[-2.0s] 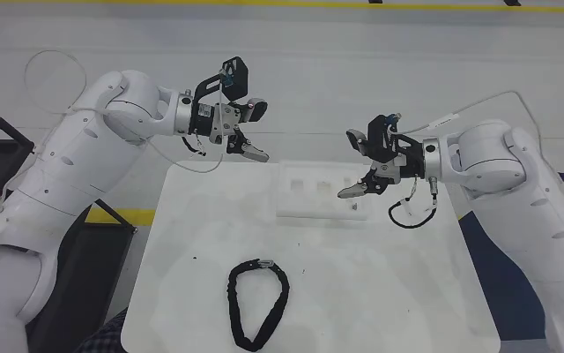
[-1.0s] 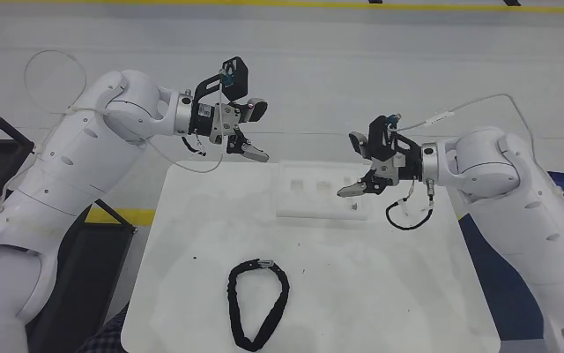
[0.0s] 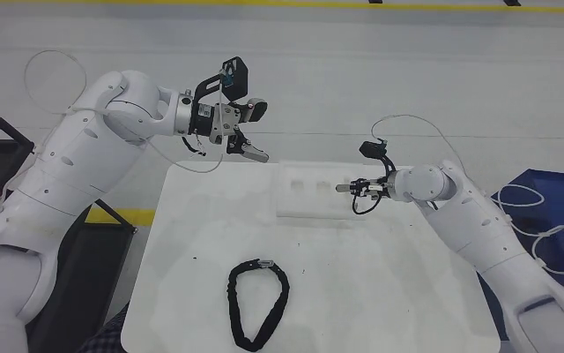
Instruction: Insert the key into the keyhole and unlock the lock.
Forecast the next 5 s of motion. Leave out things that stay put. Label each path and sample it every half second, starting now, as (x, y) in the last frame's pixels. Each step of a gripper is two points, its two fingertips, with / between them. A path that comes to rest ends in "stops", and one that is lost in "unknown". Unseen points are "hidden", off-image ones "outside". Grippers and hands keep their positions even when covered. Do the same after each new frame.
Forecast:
small metal key: (354, 207) (354, 207) (354, 207) (354, 207) (354, 207) (352, 202) (350, 198) (351, 191) (353, 185) stops
robot's left gripper: (265, 109)/(267, 162) (265, 109)/(267, 162) (265, 109)/(267, 162) (265, 109)/(267, 162) (265, 109)/(267, 162) (265, 109)/(267, 162) (265, 109)/(267, 162) (265, 109)/(267, 162) (265, 109)/(267, 162) (265, 109)/(267, 162) (259, 120)/(262, 173)
robot's right gripper: (334, 188)/(367, 190) (331, 192)/(364, 195) (331, 202)/(369, 205) (339, 205)/(364, 206) (346, 206)/(355, 207) (349, 208)/(354, 208) (352, 203)/(353, 203) (345, 194)/(345, 194) (354, 184)/(354, 184) stops

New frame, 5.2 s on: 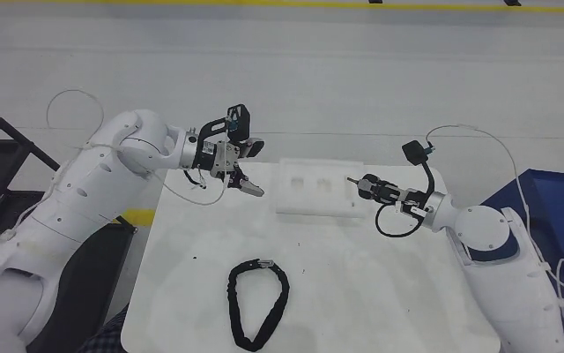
small metal key: (354, 181) (354, 181) (354, 181) (354, 181) (354, 181) (354, 181) (354, 181) (348, 190) (341, 199) (335, 208) (328, 222)
black sleeved chain lock: (257, 303) (257, 303) (257, 303) (257, 303) (257, 303) (257, 303) (257, 303) (264, 287) (271, 272) (278, 257) (293, 234)
robot's left gripper: (261, 146)/(262, 197) (277, 190)/(271, 240) (271, 210)/(260, 259) (271, 210)/(260, 259) (261, 228)/(252, 277) (264, 238)/(251, 287) (268, 243)/(254, 290) (267, 265)/(266, 271) (275, 256)/(274, 257) (288, 226)/(288, 227) (307, 218)/(306, 220)
robot's right gripper: (356, 182)/(356, 182) (356, 182)/(356, 182) (356, 182)/(356, 182) (356, 182)/(356, 182) (356, 182)/(356, 182) (356, 182)/(356, 182) (356, 182)/(356, 182) (356, 182)/(356, 182) (356, 182)/(356, 182) (336, 209)/(336, 208) (330, 222)/(330, 221)

